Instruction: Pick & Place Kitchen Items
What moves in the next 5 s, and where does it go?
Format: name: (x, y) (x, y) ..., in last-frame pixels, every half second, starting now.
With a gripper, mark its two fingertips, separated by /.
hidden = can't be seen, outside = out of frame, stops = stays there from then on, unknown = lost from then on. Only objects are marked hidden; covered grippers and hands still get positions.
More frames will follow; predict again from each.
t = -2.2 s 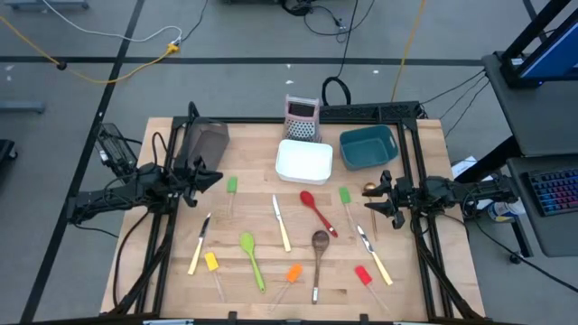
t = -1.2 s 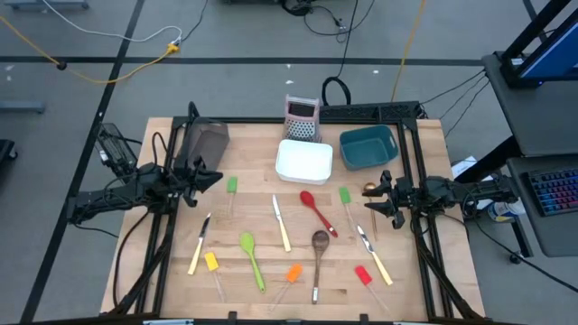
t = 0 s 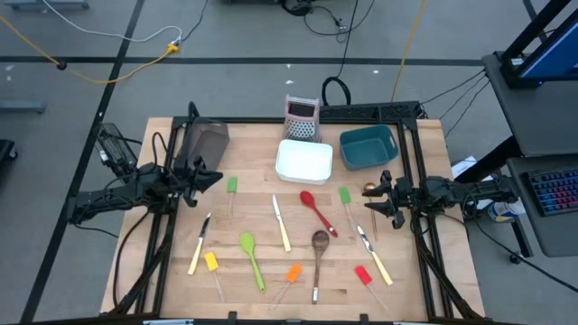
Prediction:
robot's left gripper: (223, 175)/(223, 176) (224, 175)/(223, 176) (224, 175)/(223, 176) (223, 175)/(223, 176) (223, 173)/(223, 174) (220, 167)/(220, 168) (211, 162)/(211, 163) (209, 157)/(209, 165) (224, 156)/(223, 165) (247, 164)/(245, 174) (259, 178)/(258, 189)
robot's right gripper: (363, 206)/(362, 198) (363, 206)/(362, 198) (363, 206)/(362, 198) (365, 204)/(363, 195) (367, 202)/(365, 192) (370, 181)/(371, 172) (375, 173)/(376, 164) (368, 172)/(370, 163) (353, 172)/(356, 163) (345, 178)/(346, 169) (328, 188)/(329, 177)

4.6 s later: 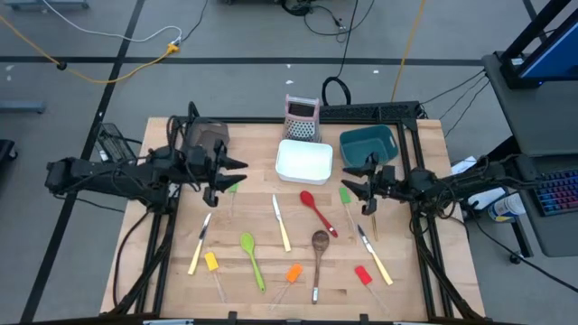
robot's left gripper: (249, 166)/(248, 176) (260, 179)/(259, 190) (259, 197)/(261, 205) (265, 206)/(269, 213) (255, 221)/(259, 227) (214, 227)/(220, 233) (200, 236)/(207, 242) (192, 246)/(199, 251) (191, 247)/(198, 252) (191, 249)/(199, 254) (197, 250)/(200, 252)
robot's right gripper: (341, 180)/(342, 170) (327, 189)/(328, 176) (323, 195)/(324, 180) stops

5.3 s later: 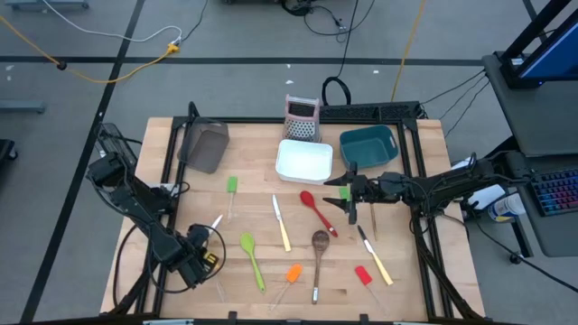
knife with cream handle: (204, 242) (204, 237) (204, 231) (201, 223) (201, 215) (204, 207) (205, 195) (204, 183) (202, 176) (200, 170) (197, 164)
robot's left gripper: (199, 249)/(200, 250) (198, 242)/(200, 243) (201, 238)/(203, 239) (196, 228)/(198, 229) (196, 220)/(199, 221) (200, 212)/(202, 213) (198, 197)/(200, 199) (198, 191)/(200, 192) (196, 185)/(199, 186) (194, 179)/(197, 180) (191, 173)/(194, 174)

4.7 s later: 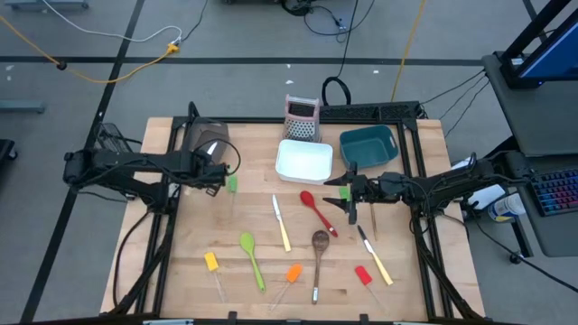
knife with cream handle: (199, 167) (195, 162) (192, 159) (194, 154) (199, 146) (204, 140) (203, 138) (203, 144) stops
robot's left gripper: (193, 177)/(196, 178) (190, 171)/(193, 173) (187, 167)/(189, 169) (184, 164)/(186, 165) (191, 156)/(193, 157) (196, 146)/(199, 148) (198, 142)/(200, 144) (196, 150)/(198, 152) (197, 153)/(199, 155) (196, 153)/(199, 155) (198, 147)/(200, 149)

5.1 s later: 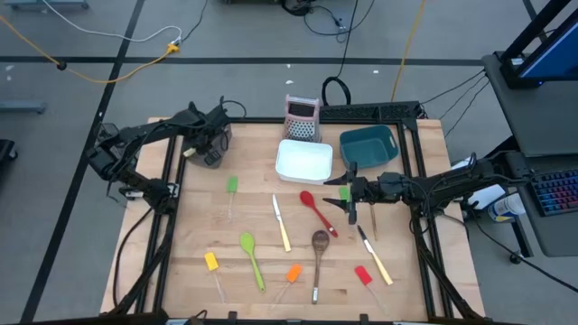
robot's left gripper: (199, 146)/(200, 148) (196, 143)/(200, 148) (197, 143)/(201, 148) (201, 145)/(205, 150) (205, 144)/(210, 148) (211, 149)/(216, 153) (218, 160)/(223, 163) (222, 169)/(227, 171) (227, 179)/(233, 181) (243, 190)/(248, 193) (256, 201)/(260, 204)

